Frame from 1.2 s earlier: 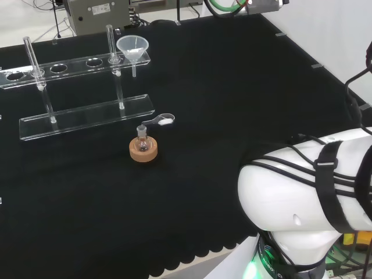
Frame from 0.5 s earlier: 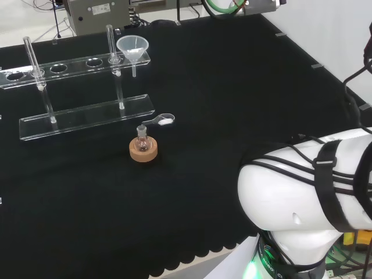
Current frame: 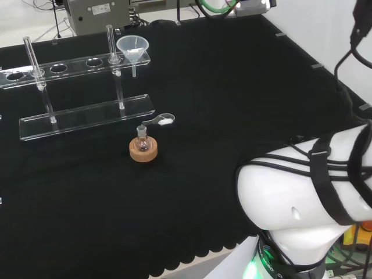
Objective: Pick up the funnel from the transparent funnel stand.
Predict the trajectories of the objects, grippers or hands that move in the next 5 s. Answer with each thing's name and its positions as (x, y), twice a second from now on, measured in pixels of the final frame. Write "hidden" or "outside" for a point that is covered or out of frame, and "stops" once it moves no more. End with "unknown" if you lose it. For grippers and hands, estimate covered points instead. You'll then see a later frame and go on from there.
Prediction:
robot's hand: outside outside outside outside (144, 14) (133, 26) (125, 35) (126, 45) (127, 44) (127, 43) (129, 46)

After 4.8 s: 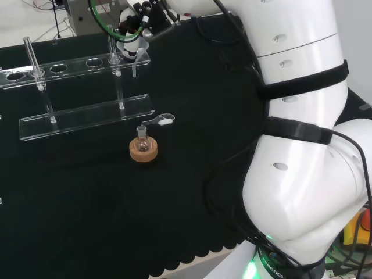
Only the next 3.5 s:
translucent plastic funnel: (133, 50) (133, 50) (133, 50) (132, 34) (131, 19) (132, 9) (138, 10) (143, 10)
robot's hand: (128, 45) (129, 46) (128, 48) (132, 49) (135, 39) (132, 8) (139, 5) (146, 17)

